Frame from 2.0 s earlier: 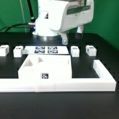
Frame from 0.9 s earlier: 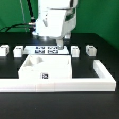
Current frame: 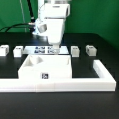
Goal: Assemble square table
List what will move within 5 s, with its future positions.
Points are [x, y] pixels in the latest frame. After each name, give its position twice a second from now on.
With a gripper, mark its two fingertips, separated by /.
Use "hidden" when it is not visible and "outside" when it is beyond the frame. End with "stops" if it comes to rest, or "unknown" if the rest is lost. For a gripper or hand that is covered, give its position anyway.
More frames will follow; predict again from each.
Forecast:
white square tabletop: [46, 67] [46, 67] [46, 67] [46, 67] [47, 67] [50, 67] [66, 69] [75, 70] stops
gripper: [56, 53]/[58, 48] [54, 56]/[55, 50] [51, 62]/[51, 56] [51, 63]/[52, 58] [51, 61]/[51, 61] [51, 61]/[51, 61] [65, 62]/[65, 62] [73, 64]/[73, 63] [73, 64]/[73, 63] [73, 65]/[71, 59] [73, 53]/[73, 48]

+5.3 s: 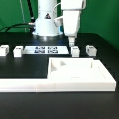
gripper: [72, 46]/[74, 43] [70, 47]/[75, 44] [74, 47]/[87, 44] [75, 46]/[90, 44] [80, 45]/[95, 43] [81, 44]/[96, 43] [82, 44]/[97, 43] [84, 45]/[98, 44] [85, 47]/[99, 46] [84, 48]/[97, 47] [87, 49]/[94, 49]

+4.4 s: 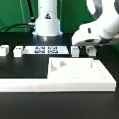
white table leg with tags: [91, 51] [91, 51] [91, 51] [89, 43] [87, 40] [86, 43] [85, 43] [86, 43] [87, 43] [92, 47] [93, 49]
gripper: [84, 48]/[97, 47] [86, 49]/[95, 49] [88, 49]/[93, 49] [84, 41]/[91, 40] [84, 40]/[90, 39] [80, 43]/[88, 42] [80, 42]/[88, 41] [81, 43]/[89, 42] [81, 43]/[89, 42] [86, 49]/[94, 48] [86, 51]/[95, 50]

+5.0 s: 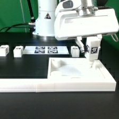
white table leg with tags: [93, 49] [95, 54] [96, 58] [96, 61] [96, 62] stops
gripper: [86, 51]/[95, 50] [89, 53]/[99, 52] [90, 60]/[99, 58] [90, 65]/[99, 63] [90, 65]/[98, 64] [84, 66]/[103, 63] [84, 58]/[104, 55] [86, 53]/[106, 50] [84, 56]/[105, 52] [84, 56]/[105, 53] [85, 57]/[106, 53]

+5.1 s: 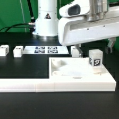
gripper: [85, 57]/[106, 53] [90, 57]/[99, 55] [89, 57]/[99, 56] [91, 56]/[101, 56] [89, 56]/[104, 57] [86, 59]/[108, 58] [88, 60]/[109, 57] [89, 61]/[105, 56] [92, 60]/[101, 57] [92, 60]/[100, 58] [91, 59]/[101, 59]

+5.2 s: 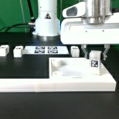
gripper: [91, 59]/[101, 59] [91, 59]/[100, 59] [85, 59]/[107, 59] [87, 60]/[108, 58] [89, 61]/[106, 57] [89, 61]/[102, 57] [93, 60]/[99, 58] [92, 60]/[102, 59] [91, 60]/[101, 60] [91, 59]/[99, 61] [88, 59]/[102, 61]

